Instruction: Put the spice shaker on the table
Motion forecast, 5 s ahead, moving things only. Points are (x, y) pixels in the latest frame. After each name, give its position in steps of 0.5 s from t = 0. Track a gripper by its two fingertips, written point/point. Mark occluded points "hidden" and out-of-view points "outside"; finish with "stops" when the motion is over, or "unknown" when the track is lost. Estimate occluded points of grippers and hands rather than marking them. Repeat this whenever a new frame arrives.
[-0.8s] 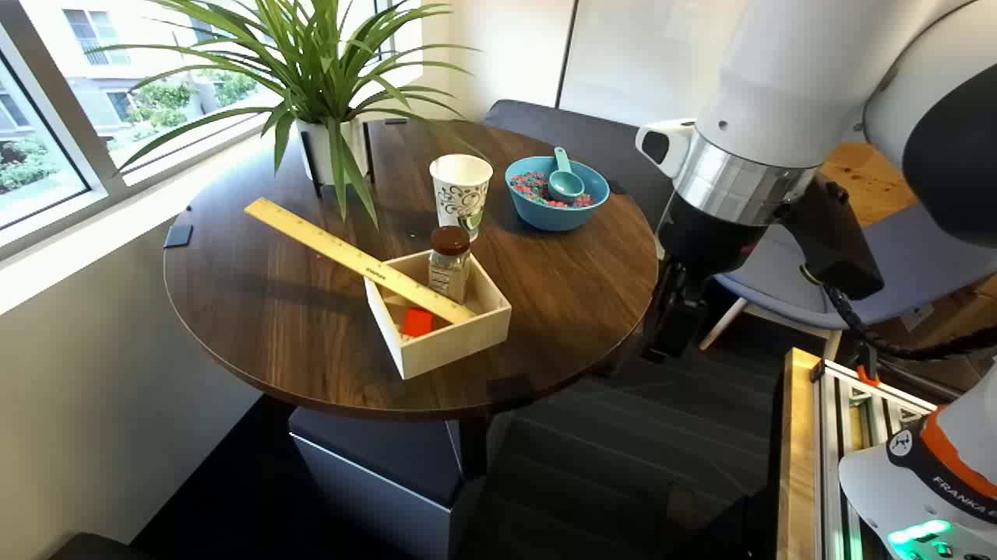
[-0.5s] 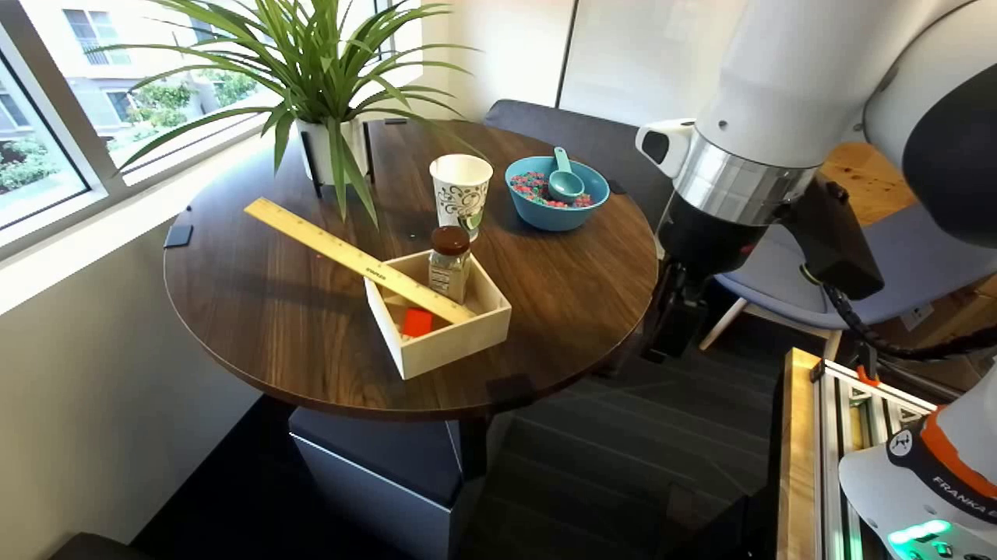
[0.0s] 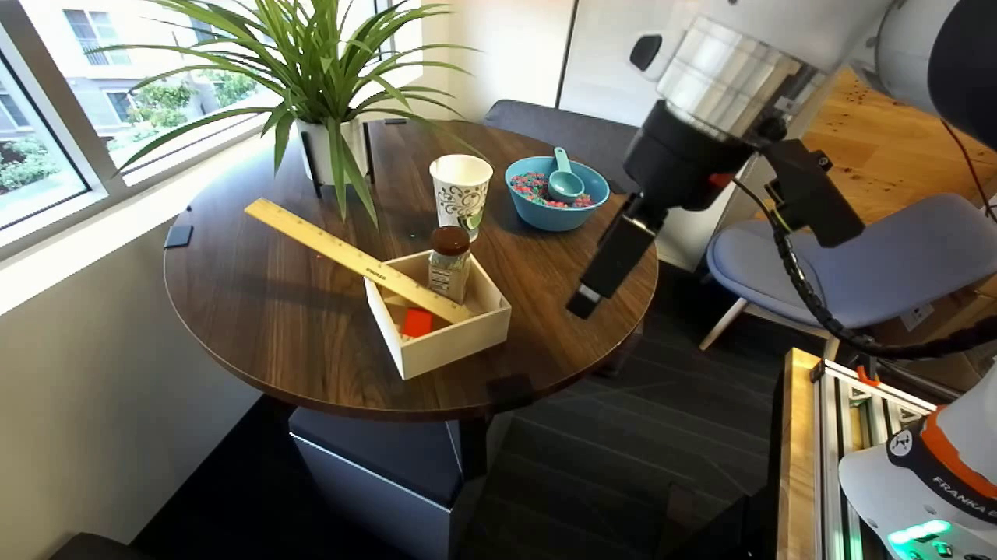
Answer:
spice shaker with brown lid: (449, 266) (449, 266) (449, 266) (449, 266) (449, 266) (447, 266) (443, 235) (479, 176) (530, 170) (553, 206) (553, 211)
gripper: (601, 266)/(576, 309) (483, 227)/(443, 272) (456, 212)/(412, 251) (452, 205)/(406, 244) (465, 228)/(423, 266) (448, 249)/(424, 269) (445, 220)/(417, 236) (475, 140)/(447, 150) (539, 154)/(514, 164) (564, 194)/(540, 205) (554, 193)/(528, 202)

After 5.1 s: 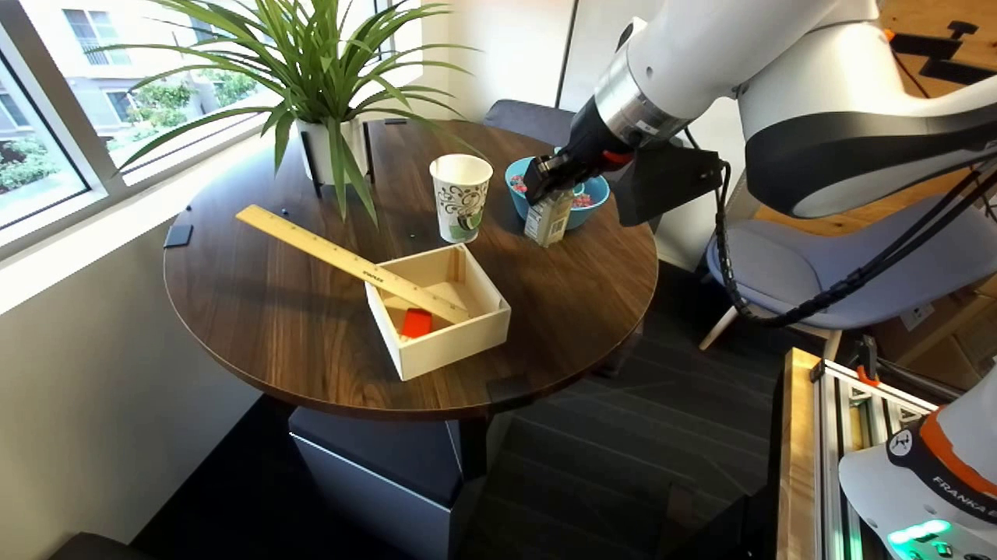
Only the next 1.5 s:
spice shaker with brown lid: (551, 205) (552, 233) (555, 250) (555, 250)
gripper: (555, 189)/(530, 199) (556, 216)/(531, 227) (566, 228)/(530, 243) (572, 173)/(518, 183)

